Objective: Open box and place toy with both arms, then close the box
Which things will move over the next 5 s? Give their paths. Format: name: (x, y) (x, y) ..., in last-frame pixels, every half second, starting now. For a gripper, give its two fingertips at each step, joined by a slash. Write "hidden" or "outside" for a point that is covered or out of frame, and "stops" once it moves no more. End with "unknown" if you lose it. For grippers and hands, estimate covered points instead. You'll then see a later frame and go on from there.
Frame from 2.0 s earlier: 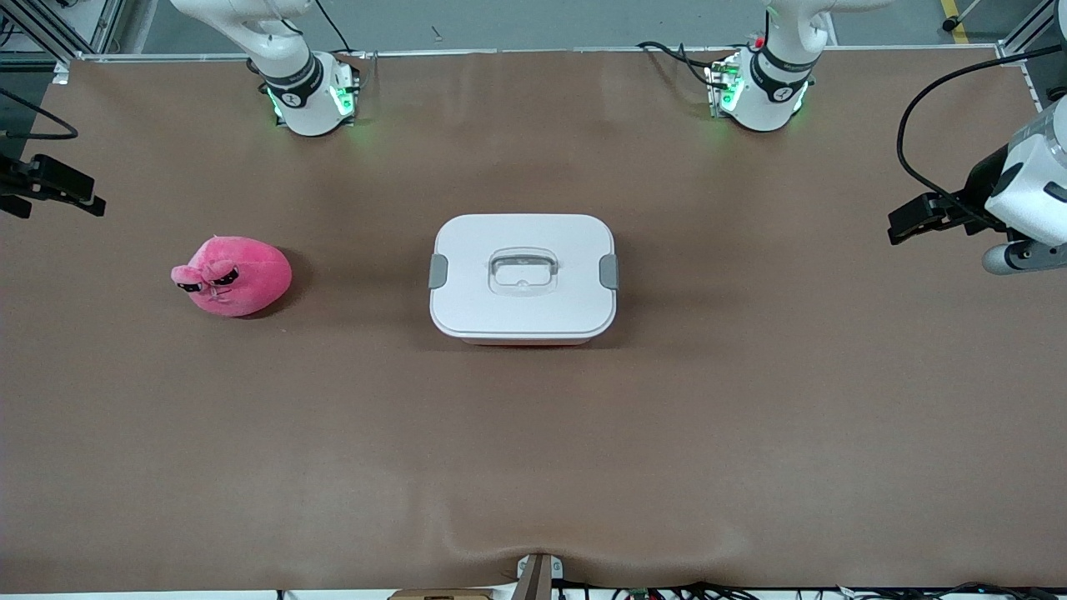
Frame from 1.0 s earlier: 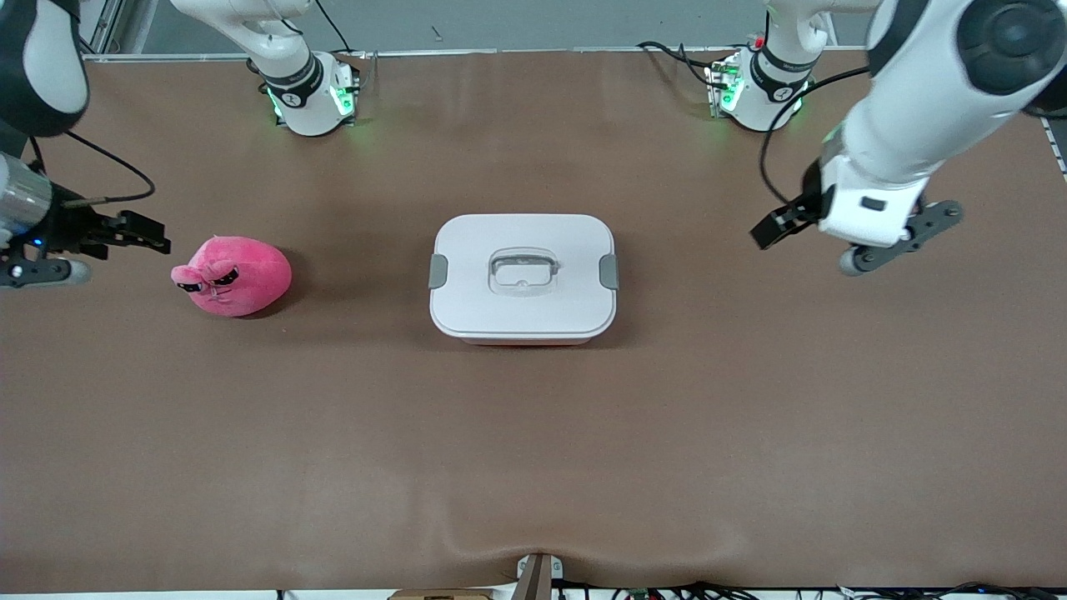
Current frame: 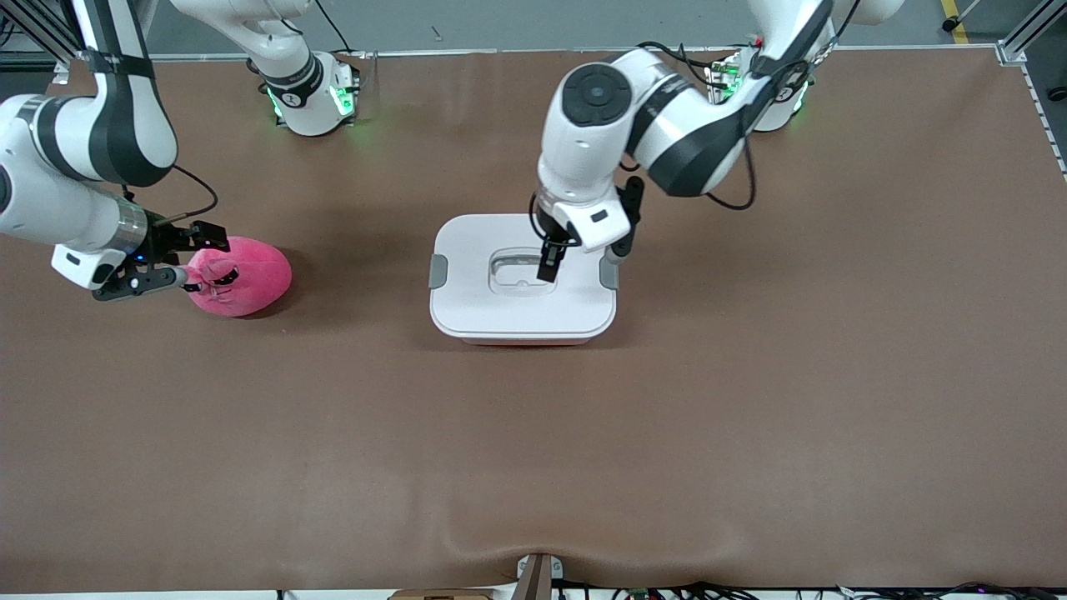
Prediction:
pink plush toy: (235, 277) (235, 277) (235, 277) (230, 288) (215, 294) (211, 288) (238, 281) (275, 276) (347, 273) (422, 272) (450, 276)
white box lid with handle: (523, 277) (523, 277) (523, 277) (523, 277) (523, 278) (521, 276) (554, 273) (603, 271) (677, 277) (750, 273) (770, 265)
robot's left gripper: (546, 275)/(556, 237) (525, 280)/(527, 249) (523, 280)/(523, 257) (523, 276)/(524, 263) (523, 270)/(523, 267) (521, 267)/(521, 264) (517, 252)/(517, 249) (539, 249)/(540, 246) (675, 272)/(677, 268) (761, 281)/(764, 278) (777, 268)/(780, 264)
robot's right gripper: (178, 259)/(225, 247) (193, 269)/(223, 259) (206, 271)/(222, 266) (200, 268)/(204, 267) (167, 266)/(171, 264) (167, 262)/(171, 261) (182, 251)/(186, 249) (220, 247)/(224, 244) (313, 233)/(317, 230) (404, 230)/(406, 227) (439, 239)/(439, 235)

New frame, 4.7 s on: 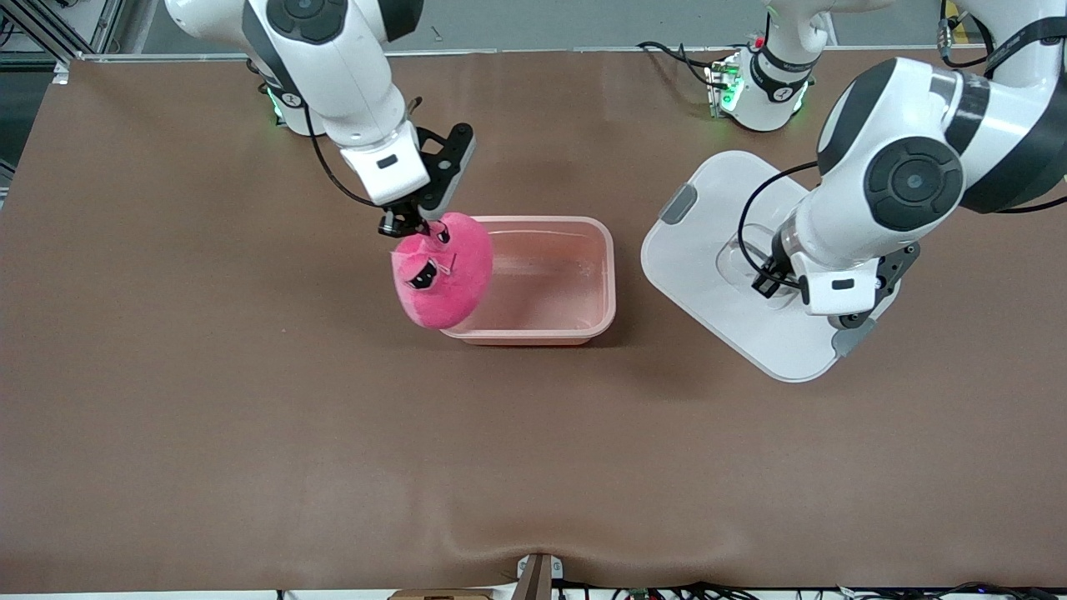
pink plush toy: (442, 272) (456, 278) (471, 264) (468, 265) (470, 266) (504, 275) (540, 286) (540, 287) (540, 287) hidden hidden
white box lid with handle: (769, 267) (770, 263) (767, 262) (767, 262) (767, 262) (764, 262) (748, 265) (681, 278) (609, 284) (569, 284) (531, 285)
robot's left gripper: (769, 270)/(771, 266) (779, 268)/(782, 265) (779, 268)/(782, 264) (779, 268)/(781, 264) (778, 267)/(781, 264) (778, 267)/(781, 264) (763, 270)/(765, 266) (700, 285)/(701, 281) (607, 279)/(607, 275) (556, 272)/(555, 268) (532, 275)/(532, 272)
robot's right gripper: (425, 231)/(427, 228) (447, 235)/(447, 231) (455, 227)/(454, 224) (453, 228)/(452, 224) (453, 229)/(452, 225) (452, 246)/(444, 212) (389, 277)/(393, 225) (267, 286)/(303, 235) (144, 300)/(200, 259) (78, 274)/(146, 255) (72, 232)/(132, 232)

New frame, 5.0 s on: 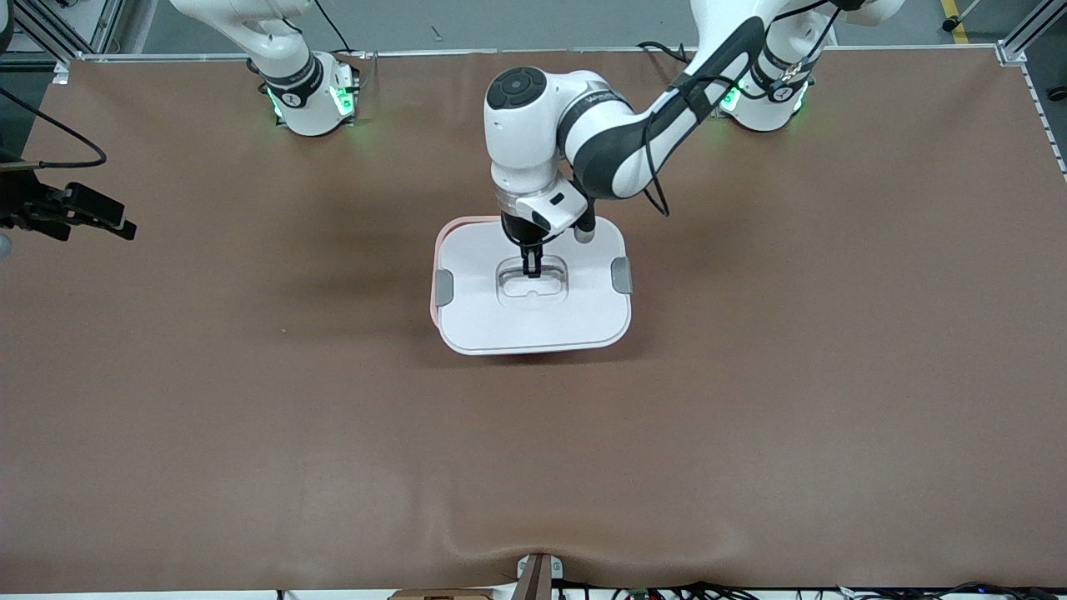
robot's left gripper: (533, 276)/(533, 273) (524, 268)/(524, 265) (521, 262)/(521, 259) (522, 262)/(522, 259) (522, 265)/(522, 262) (522, 266)/(522, 263) (523, 264)/(523, 261) (523, 265)/(523, 262) (523, 272)/(524, 256) (522, 280)/(527, 242) (560, 294)/(561, 250)
robot's right gripper: (70, 234)/(131, 233) (60, 226)/(124, 228) (51, 230)/(117, 232) (61, 227)/(126, 228) (58, 228)/(124, 230) (53, 227)/(118, 229) (33, 224)/(100, 228) stops

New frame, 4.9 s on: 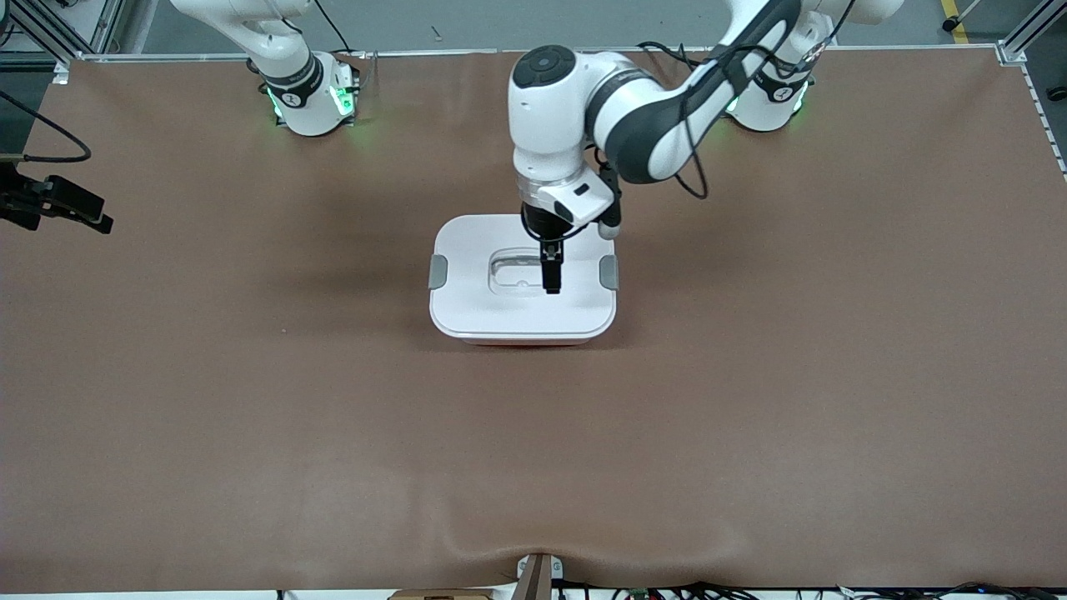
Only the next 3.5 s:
robot's left gripper: (551, 291)/(551, 250) (621, 292)/(634, 243) (752, 291)/(787, 244) (851, 290)/(905, 262) (874, 253)/(941, 239) (900, 209)/(968, 203) (881, 185)/(949, 181) (884, 183)/(954, 181)

